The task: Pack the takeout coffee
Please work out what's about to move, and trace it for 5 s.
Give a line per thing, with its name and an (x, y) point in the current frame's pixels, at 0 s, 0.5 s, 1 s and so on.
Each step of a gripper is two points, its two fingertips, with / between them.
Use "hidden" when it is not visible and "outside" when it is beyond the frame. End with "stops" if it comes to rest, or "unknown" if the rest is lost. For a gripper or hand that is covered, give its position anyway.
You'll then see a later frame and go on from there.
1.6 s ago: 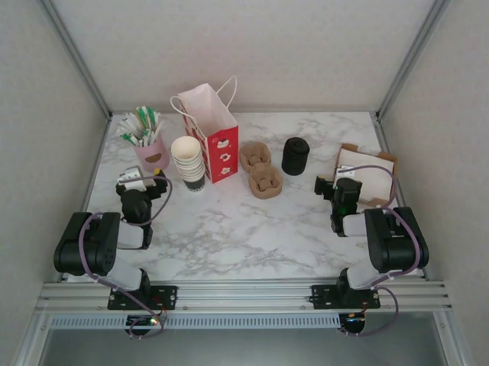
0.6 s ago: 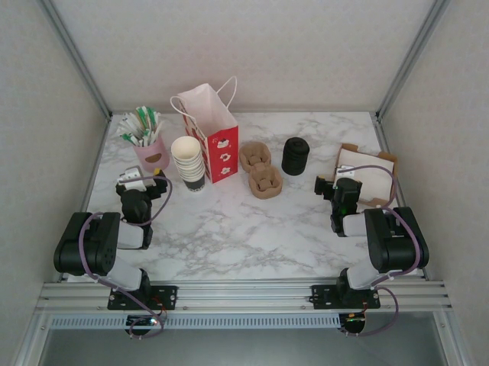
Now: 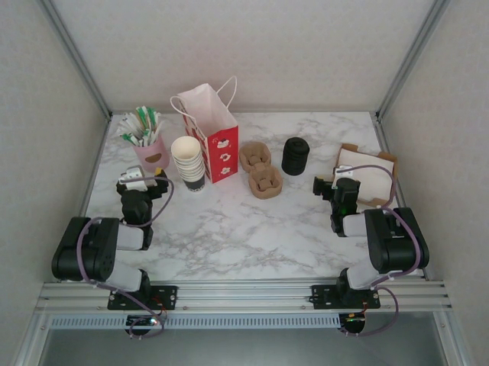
robot's left gripper: (130, 175)/(157, 169) (113, 168)/(141, 157) (120, 168)/(141, 159) (126, 177)/(149, 168) (128, 189)/(147, 175) (131, 185)/(150, 170) (135, 151)/(155, 135) (158, 146)/(171, 141) (166, 147)/(176, 144) (170, 148)/(174, 147) (171, 143)/(172, 143)
robot's right gripper: (321, 177)/(347, 180) (319, 162)/(347, 164) (324, 172)/(349, 179) (312, 182)/(333, 194) (287, 176)/(306, 182) (241, 165)/(261, 163) (246, 175)/(266, 172) (242, 187)/(260, 184) (239, 187)/(258, 184) (237, 190)/(255, 187) (237, 191)/(255, 189)

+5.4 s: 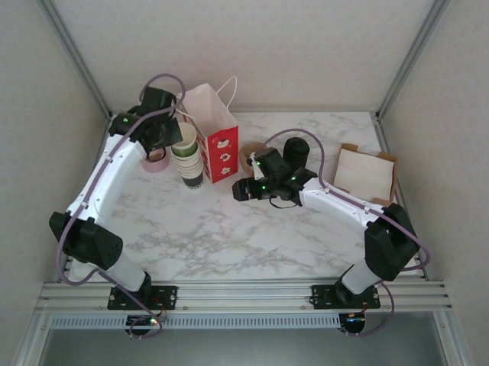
green paper cup: (183, 141) (181, 127) (208, 171) (230, 207) (242, 222) stops
robot's left gripper: (168, 136)/(169, 136) (161, 120)/(162, 120) (191, 160)/(191, 160) (218, 202)/(219, 202) (229, 210)/(234, 211) (220, 204)/(240, 206) (207, 176)/(236, 179) (198, 183)/(226, 187) (201, 183)/(228, 188) (204, 185)/(231, 190) (205, 185)/(232, 191)
robot's right gripper: (236, 192)/(254, 189) (237, 191)/(256, 189) (255, 189)/(281, 188) (296, 188)/(322, 197) (298, 190)/(323, 199) (296, 191)/(321, 201) (289, 166)/(317, 173) (291, 135)/(316, 142) (292, 134)/(315, 140) (290, 140)/(311, 145) (288, 143)/(308, 147)

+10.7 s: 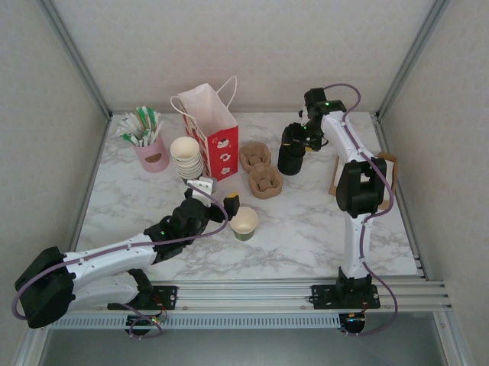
black cup lid: (293, 147) (293, 147) (293, 146) (289, 146) (280, 157) (256, 200) (254, 218) (249, 219) (244, 220) stops
robot's left gripper: (207, 186)/(234, 192) (207, 186)/(234, 192) (207, 186)/(234, 192) (206, 184)/(233, 190) (186, 181)/(213, 182) (177, 179)/(200, 174) (173, 181)/(196, 175) stops
robot's right gripper: (287, 144)/(305, 148) (287, 144)/(304, 148) (288, 142)/(305, 147) (288, 141)/(305, 145) (270, 154)/(289, 154) (248, 206)/(266, 196) (244, 220)/(262, 209) (239, 222)/(256, 210) (236, 222)/(254, 210) stops

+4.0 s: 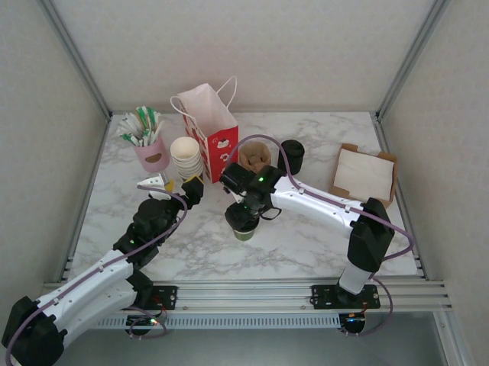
robot's left gripper: (172, 180)/(195, 174) (172, 180)/(195, 175) (172, 180)/(195, 175) (172, 180)/(195, 175) (172, 180)/(195, 175) (172, 180)/(195, 175) (181, 183)/(205, 180) (198, 179)/(219, 177) (211, 184)/(228, 182) (230, 195)/(243, 195) (231, 204)/(243, 204)
robot's right gripper: (236, 222)/(254, 210) (235, 222)/(253, 211) (235, 224)/(252, 212) (234, 224)/(251, 213) (234, 225)/(251, 214) (229, 226)/(253, 211) (230, 228)/(254, 213) (235, 220)/(259, 207) (254, 216)/(271, 212) (265, 219)/(265, 219) (259, 218)/(259, 218)

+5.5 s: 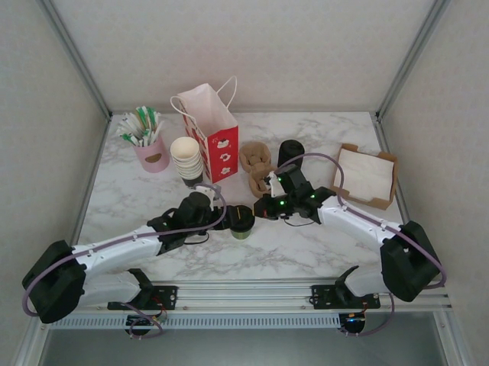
robot's left gripper: (225, 213)/(237, 212) (218, 216)/(232, 214) (215, 217)/(230, 215) (219, 217)/(233, 215) (220, 217)/(233, 215) (219, 217)/(232, 215) (204, 197)/(228, 192) (178, 167)/(204, 158) (162, 181)/(188, 171) (187, 189)/(211, 182) (189, 196)/(212, 190)
robot's right gripper: (253, 213)/(253, 213) (249, 205)/(249, 205) (259, 212)/(259, 212) (254, 224)/(254, 224) (251, 224)/(251, 224) (250, 222)/(250, 222) (251, 208)/(259, 209) (257, 194)/(282, 190) (265, 201)/(291, 198) (264, 207)/(291, 207) (260, 218)/(281, 220)

